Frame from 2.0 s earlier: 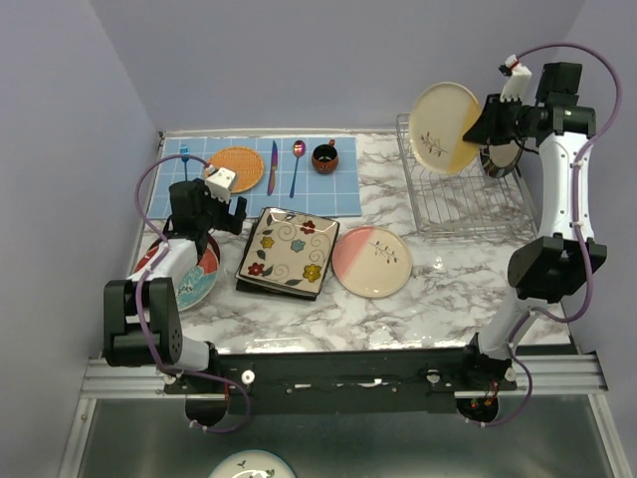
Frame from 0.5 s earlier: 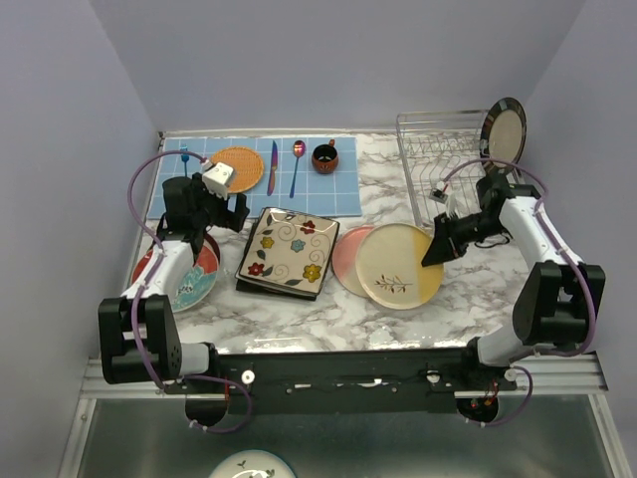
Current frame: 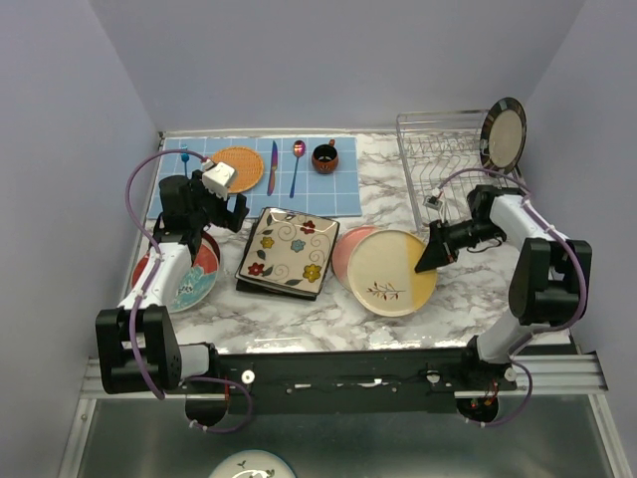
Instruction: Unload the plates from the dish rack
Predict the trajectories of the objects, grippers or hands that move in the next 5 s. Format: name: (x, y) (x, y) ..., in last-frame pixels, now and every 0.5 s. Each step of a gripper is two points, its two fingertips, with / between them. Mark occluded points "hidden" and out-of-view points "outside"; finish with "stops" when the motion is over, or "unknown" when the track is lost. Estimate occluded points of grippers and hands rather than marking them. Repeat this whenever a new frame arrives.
cream and yellow plate: (392, 273) (392, 261) (390, 252) (385, 255) (379, 261) (373, 267) (375, 264) (380, 260) (377, 256) (377, 247) (383, 244)
robot's right gripper: (416, 268)/(417, 267) (416, 254)/(417, 253) (413, 249)/(414, 248) (405, 251)/(406, 251) (400, 257)/(401, 256) (394, 262)/(395, 262) (395, 258)/(397, 258) (402, 254)/(404, 254) (405, 244)/(406, 243) (400, 253)/(401, 252) (407, 251)/(408, 252)

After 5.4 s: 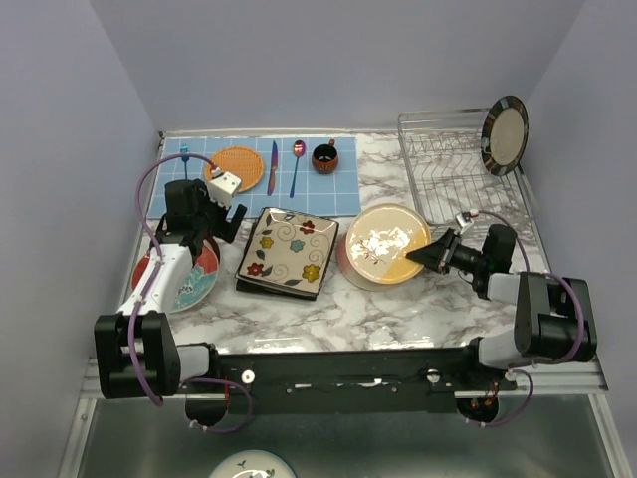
cream and yellow plate: (388, 244) (388, 246) (388, 247) (386, 251) (385, 255) (384, 255) (384, 255) (381, 255) stops
robot's right gripper: (408, 253)/(409, 255) (409, 254)/(409, 255) (408, 258)/(408, 259) (406, 262)/(406, 264) (404, 266)/(404, 268) (403, 265)/(403, 268) (403, 262)/(403, 265) (399, 265)/(399, 267) (397, 263)/(398, 265) (397, 265)/(398, 267) (397, 266)/(398, 271)

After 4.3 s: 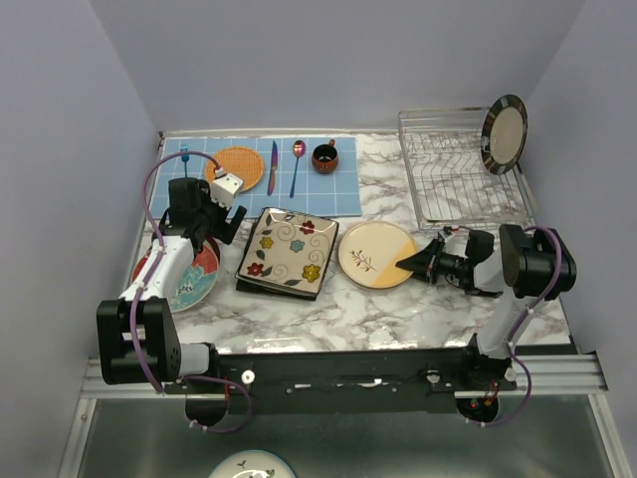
robot's right gripper: (397, 264)/(398, 266) (397, 266)/(398, 270) (397, 267)/(398, 272) (401, 267)/(403, 271) (402, 265)/(404, 271) (404, 267)/(407, 273) stops

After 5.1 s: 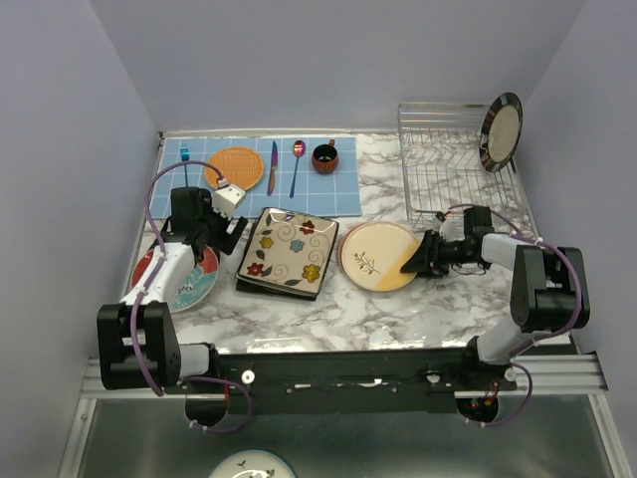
robot's left gripper: (211, 220)/(237, 238) (211, 220)/(236, 238) (211, 221)/(237, 239) (211, 221)/(237, 239) (210, 221)/(236, 239) (213, 219)/(239, 236) (213, 214)/(241, 229) (215, 212)/(243, 226) (215, 212)/(243, 225) (213, 195)/(242, 208) (213, 195)/(242, 208)
robot's right gripper: (403, 268)/(410, 273) (403, 267)/(411, 273) (405, 268)/(413, 273) (406, 269)/(414, 273) (409, 258)/(418, 260) (427, 185)/(439, 184) (465, 126)/(488, 126) (492, 121)/(518, 118) (515, 110)/(542, 109) (511, 122)/(536, 120) (516, 124)/(531, 123)

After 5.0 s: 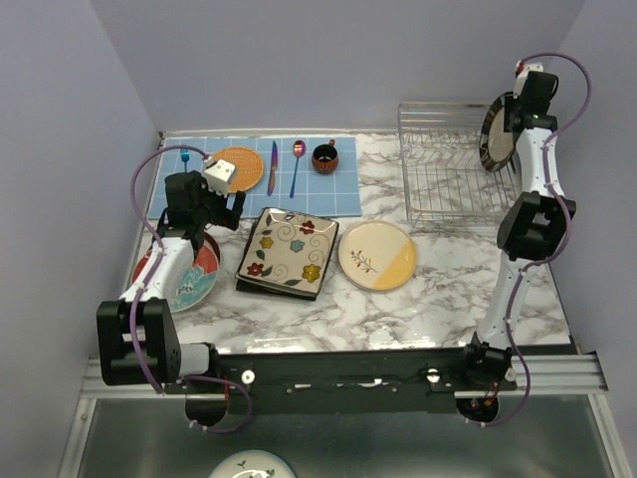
dark striped-rim plate: (501, 132) (501, 132) (500, 134) (499, 139) (499, 142) (495, 148) (504, 134) (491, 125) (422, 141) (355, 173) (296, 208)
wire dish rack: (461, 164) (461, 164) (460, 167) (458, 175) (458, 179) (455, 189) stops
robot's left gripper: (213, 195)/(242, 208) (213, 195)/(242, 208) (213, 196)/(242, 210) (213, 197)/(242, 210) (214, 198)/(242, 212) (216, 200)/(244, 214) (217, 201)/(245, 215) (216, 200)/(244, 214) (191, 177)/(224, 187) (160, 167)/(198, 176) (151, 170)/(191, 177)
robot's right gripper: (515, 124)/(532, 123) (521, 123)/(521, 123) (519, 123)/(519, 123) (520, 127)/(520, 127) (518, 131)/(518, 131) (513, 135)/(513, 135) (527, 120)/(527, 120) (515, 112)/(515, 112) (449, 123)/(449, 123) (375, 152)/(375, 152) (311, 183)/(311, 183)

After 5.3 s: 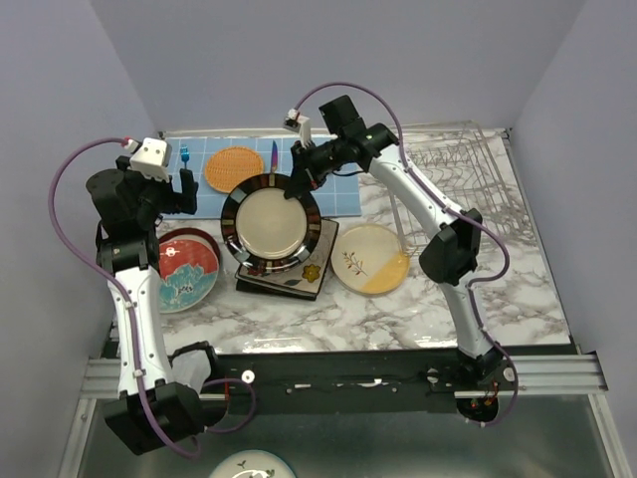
dark striped-rim plate: (271, 223) (276, 231) (274, 225) (270, 221) (269, 225) (274, 231) (276, 226) (274, 222) (273, 219) (276, 213) (283, 208)
robot's left gripper: (159, 175)/(197, 182) (174, 198)/(202, 206) (199, 236)/(220, 246) (201, 233)/(219, 242) (201, 154)/(216, 175) (211, 185)/(228, 203) (200, 208)/(229, 219) (212, 214)/(238, 223) (220, 225)/(241, 236) (233, 222)/(247, 237) (236, 220)/(247, 239)
robot's right gripper: (287, 194)/(287, 194) (290, 210)/(290, 210) (286, 199)/(286, 199) (284, 194)/(284, 194) (281, 198)/(281, 198) (286, 205)/(286, 205) (289, 198)/(289, 198) (289, 193)/(289, 193) (288, 193)/(288, 193) (289, 189)/(289, 189) (301, 179)/(301, 179)

